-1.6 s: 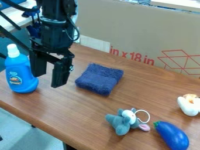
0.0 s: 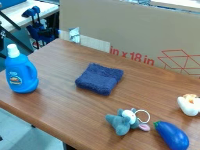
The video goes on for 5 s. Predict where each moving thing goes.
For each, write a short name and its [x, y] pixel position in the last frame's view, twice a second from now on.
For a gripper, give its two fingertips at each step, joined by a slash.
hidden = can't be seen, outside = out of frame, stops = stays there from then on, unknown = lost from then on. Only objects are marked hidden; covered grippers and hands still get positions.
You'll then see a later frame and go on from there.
blue detergent bottle: [21, 71] [21, 71] [21, 71] [22, 71] [23, 72] [28, 53] [39, 48] [52, 44] [60, 44] stops
black robot gripper: outside [1, 50]/[4, 56] [4, 52]/[17, 57] [8, 54]/[26, 57] [12, 54]/[22, 56] [17, 35]/[27, 37] [29, 32]/[38, 34] [43, 29]/[52, 30] [51, 29]/[61, 30] [51, 28]/[62, 30] [45, 21]/[58, 24]

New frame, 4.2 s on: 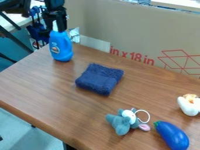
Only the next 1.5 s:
black robot gripper: [52, 30]/[62, 32] [50, 27]/[62, 28] [39, 16]/[54, 21] [52, 39]/[69, 48]

